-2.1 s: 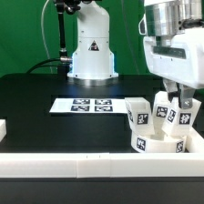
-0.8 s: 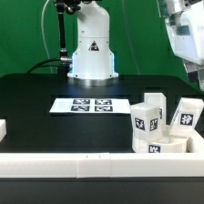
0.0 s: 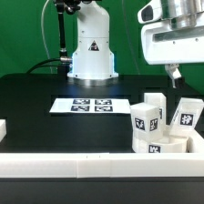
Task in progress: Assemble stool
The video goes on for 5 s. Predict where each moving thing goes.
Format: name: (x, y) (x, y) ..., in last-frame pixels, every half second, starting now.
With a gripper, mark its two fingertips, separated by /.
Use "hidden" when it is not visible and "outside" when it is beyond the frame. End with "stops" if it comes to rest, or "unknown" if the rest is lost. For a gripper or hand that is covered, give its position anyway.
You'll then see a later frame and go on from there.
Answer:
white stool leg: (146, 122) (146, 122) (146, 122) (146, 122) (146, 122) (146, 122) (146, 122) (145, 123) (144, 123) (147, 122) (151, 125)
gripper: (183, 88)/outside (177, 91)/outside (177, 92)/outside (183, 95)/outside (189, 98)/(197, 92) (191, 109)/(187, 101) (183, 113)/(181, 104) (181, 112)/(180, 108) (178, 112)/(183, 108) (174, 111)/(190, 110) (174, 111)/(194, 111)

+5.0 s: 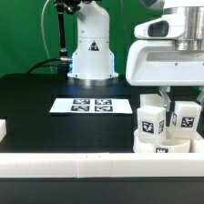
white stool leg: (185, 121) (181, 121) (180, 121) (179, 121) (177, 121) stops
gripper: (174, 111)/(194, 111) (174, 111)/(194, 112) (178, 110)/(194, 113) (182, 109)/(192, 114) (183, 103)/(198, 111) (182, 99)/(202, 105) (179, 94)/outside (171, 99)/outside (170, 101)/outside (175, 104)/(195, 97) (176, 108)/(185, 100)

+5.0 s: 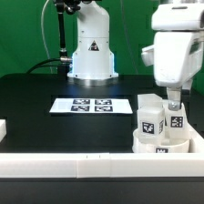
white stool leg: (176, 121) (176, 121) (175, 121) (174, 121) (176, 121) (179, 121) (180, 121) (181, 121) (184, 122) stops
white stool leg: (151, 125) (151, 125) (150, 126) (149, 126) (147, 125) (150, 125) (149, 124) (149, 124) (150, 124) (149, 123) (146, 121)
white stool leg: (151, 113) (151, 113) (151, 113) (151, 113) (151, 113) (152, 113) (154, 113) (155, 113) (153, 112) (154, 112) (156, 111)
gripper: (176, 108)/(185, 100) (180, 110)/(177, 101) (178, 116)/(177, 106) (178, 113)/(178, 108) (172, 112)/(182, 108) (173, 111)/(190, 110) (173, 110)/(193, 110) (174, 109)/(193, 112) (180, 108)/(193, 112) (183, 109)/(189, 113) (187, 109)/(183, 113)

